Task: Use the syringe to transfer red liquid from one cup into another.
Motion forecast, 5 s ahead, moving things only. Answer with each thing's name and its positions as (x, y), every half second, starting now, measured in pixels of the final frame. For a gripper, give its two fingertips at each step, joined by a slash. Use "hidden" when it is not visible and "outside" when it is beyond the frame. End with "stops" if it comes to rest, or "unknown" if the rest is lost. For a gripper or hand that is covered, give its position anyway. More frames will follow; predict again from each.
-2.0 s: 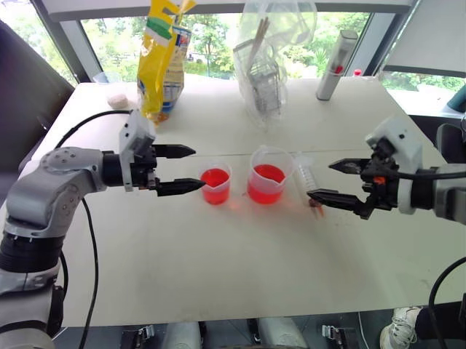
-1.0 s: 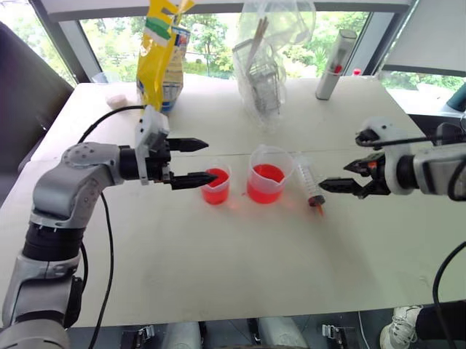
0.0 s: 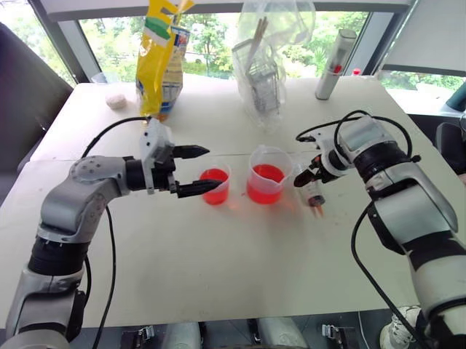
clear plastic syringe with orange tip: (310, 183) (317, 162) (311, 85) (269, 140) (269, 142) (267, 144) (265, 144) (263, 144) (263, 141) stops
left gripper: (210, 151)/(223, 182) (214, 140)/(225, 172) (224, 119)/(233, 152) (232, 103)/(237, 137) (256, 94)/(263, 130) (264, 93)/(277, 119) (264, 98)/(274, 114) (261, 100)/(268, 106) (260, 95)/(267, 101) (259, 93)/(267, 98) (256, 88)/(264, 95)
right gripper: (308, 172)/(294, 185) (310, 154)/(302, 162) (305, 85)/(295, 89) (274, 134)/(256, 141) (273, 137)/(255, 145) (271, 139)/(253, 148) (269, 139)/(251, 149) stops

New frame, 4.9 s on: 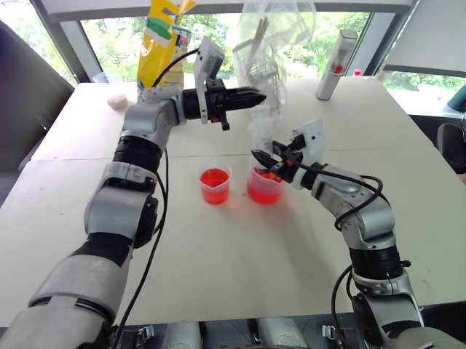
clear plastic syringe with orange tip: (262, 140) (260, 141) (258, 142) (241, 91) (216, 76) (213, 100) (211, 124) (210, 136) (211, 138) (213, 136) (215, 134)
left gripper: (259, 91)/(267, 97) (245, 75)/(256, 89) (230, 59)/(245, 82) (204, 79)/(217, 103) (190, 87)/(202, 112) (200, 83)/(208, 102) (209, 78)/(213, 93) (214, 84)/(216, 93) (215, 92)/(217, 100) (211, 93)/(216, 107) (208, 93)/(214, 114)
right gripper: (267, 140)/(251, 151) (265, 141)/(249, 152) (264, 142)/(248, 153) (247, 91)/(224, 103) (223, 79)/(197, 91) (219, 101)/(197, 114) (216, 124)/(197, 136) (215, 135)/(197, 148) (217, 136)/(199, 149) (218, 131)/(200, 144) (219, 126)/(201, 140)

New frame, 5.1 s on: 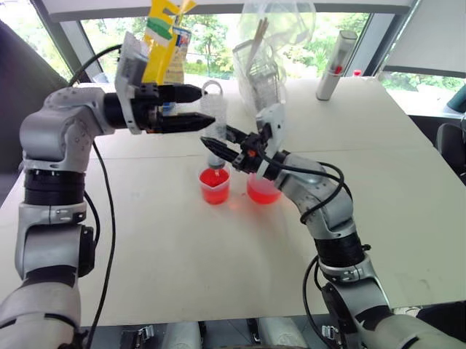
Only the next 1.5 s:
clear plastic syringe with orange tip: (214, 132) (217, 112) (268, 105) (326, 127)
left gripper: (208, 92)/(216, 119) (191, 116)/(201, 143) (192, 130)/(201, 158) (197, 135)/(206, 164)
right gripper: (219, 124)/(200, 137) (222, 106)/(203, 120) (268, 101)/(254, 111) (320, 124)/(312, 130)

